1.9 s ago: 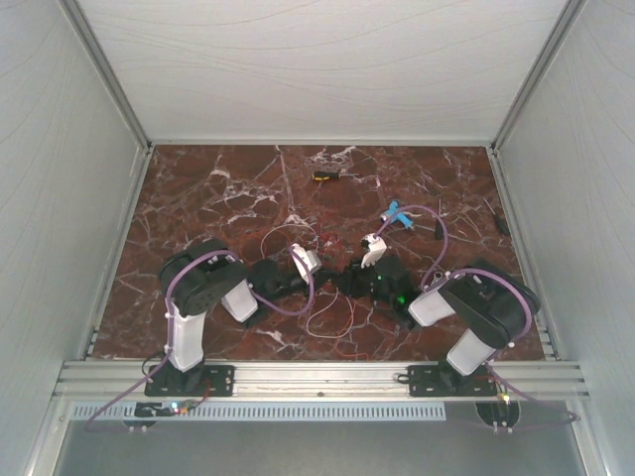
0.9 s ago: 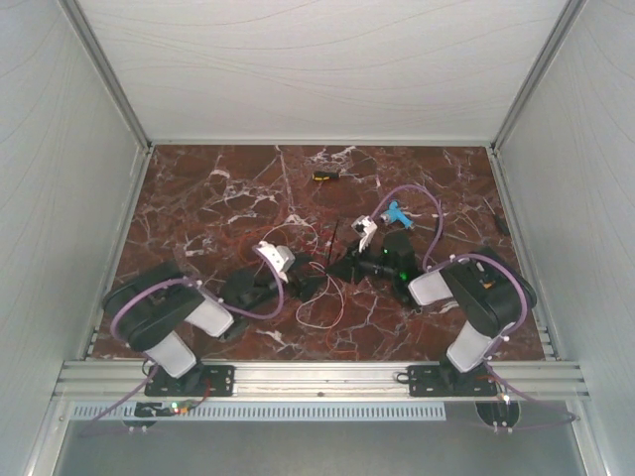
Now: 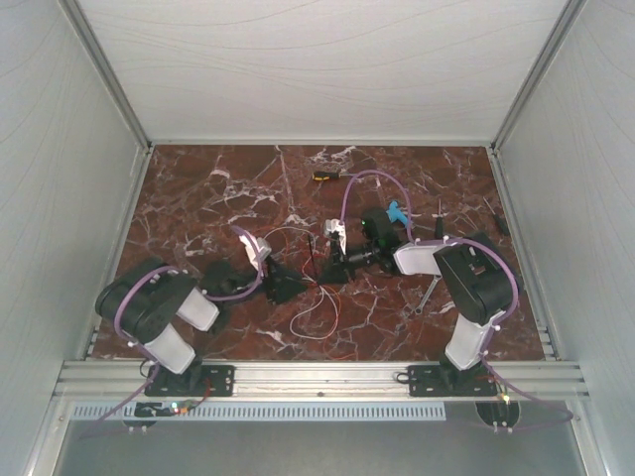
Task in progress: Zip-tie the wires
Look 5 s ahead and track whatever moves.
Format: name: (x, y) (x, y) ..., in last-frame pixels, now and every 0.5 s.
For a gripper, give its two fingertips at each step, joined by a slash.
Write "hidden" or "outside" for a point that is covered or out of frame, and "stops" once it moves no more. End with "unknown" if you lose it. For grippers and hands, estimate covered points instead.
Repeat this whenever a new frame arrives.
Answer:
black zip tie: (314, 263) (314, 263) (314, 264) (310, 268) (307, 278) (314, 290) (316, 296) (318, 300) stops
robot's left gripper: (303, 276)/(308, 285) (308, 257)/(312, 264) (315, 258)/(316, 258) (305, 274)/(305, 274) (312, 289)/(312, 289) (316, 301)/(316, 301) (317, 309)/(318, 309) (320, 313)/(320, 313) stops

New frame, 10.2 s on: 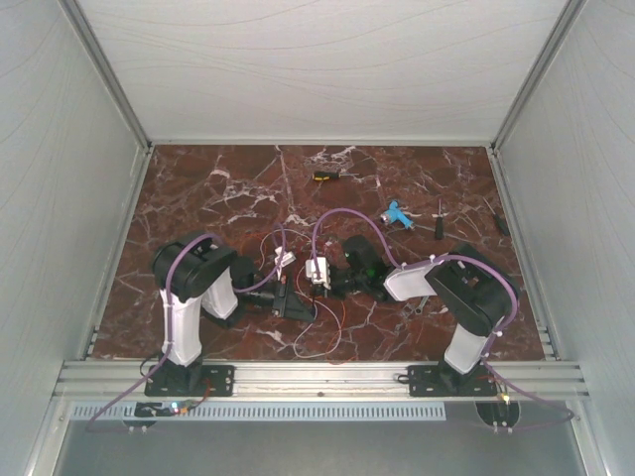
black zip tie: (314, 302) (314, 302) (314, 301) (314, 303) (315, 304) (316, 303) (315, 298) (315, 296) (315, 296) (316, 290) (316, 286)
robot's left gripper: (315, 320)/(315, 320) (314, 318)/(314, 318) (314, 318)/(314, 318) (313, 317)/(313, 317) (314, 316)/(314, 316) (315, 309)/(315, 309) (314, 299)/(314, 299) (313, 295)/(313, 295) (307, 306)/(308, 302) (303, 275)/(307, 278) (306, 268)/(310, 271)

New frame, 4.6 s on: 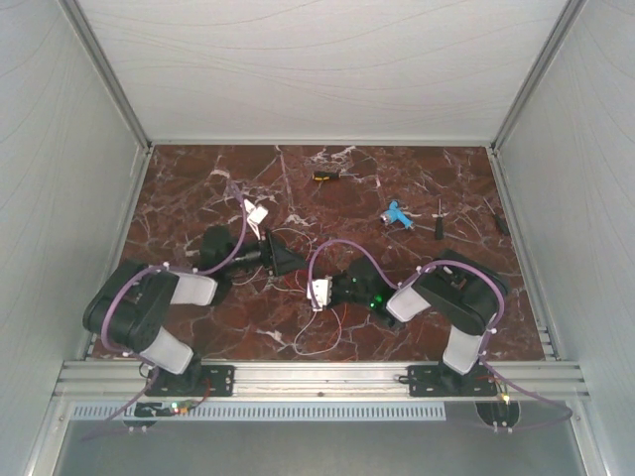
black zip tie: (316, 289) (316, 286) (316, 285) (316, 284) (316, 284) (316, 284) (317, 283) (321, 283) (324, 282) stops
robot's left gripper: (304, 258)/(308, 262) (309, 269)/(312, 271) (313, 271)/(314, 272) (315, 275)/(316, 275) (317, 276)/(317, 276) (317, 272)/(317, 272) (318, 271)/(318, 271) (321, 268)/(321, 268) (323, 266)/(323, 266) stops
robot's right gripper: (311, 283)/(311, 281) (310, 282)/(310, 281) (309, 282)/(309, 280) (309, 282)/(309, 280) (308, 280)/(308, 279) (309, 286)/(312, 260) (323, 279)/(334, 249) (335, 263)/(359, 246) (323, 282)/(340, 276) (317, 276)/(331, 272) (317, 270)/(325, 268)

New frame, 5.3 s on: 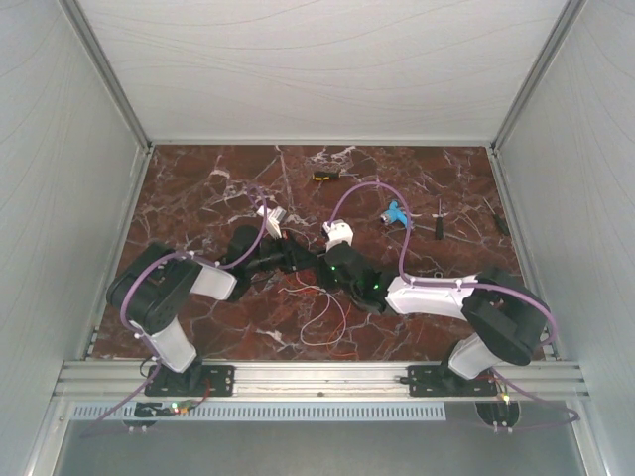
black zip tie: (323, 277) (324, 276) (325, 276) (321, 272) (309, 256) (303, 250) (304, 262) (308, 276) stops
robot's left gripper: (323, 261)/(323, 261) (323, 261)/(323, 261) (320, 261)/(320, 261) (310, 253)/(310, 253) (292, 228)/(292, 228) (281, 221)/(282, 221) (259, 189)/(259, 189) (238, 182)/(267, 175) (192, 140)/(232, 143) (197, 235)/(233, 239) (191, 246)/(224, 244)
robot's right gripper: (317, 268)/(323, 266) (319, 268)/(321, 267) (320, 274)/(322, 273) (323, 278)/(324, 277) (317, 276)/(319, 275) (314, 278)/(315, 277) (314, 289)/(316, 288) (289, 276)/(320, 263) (313, 204)/(352, 184) (410, 237)/(446, 231) (412, 242)/(445, 240)

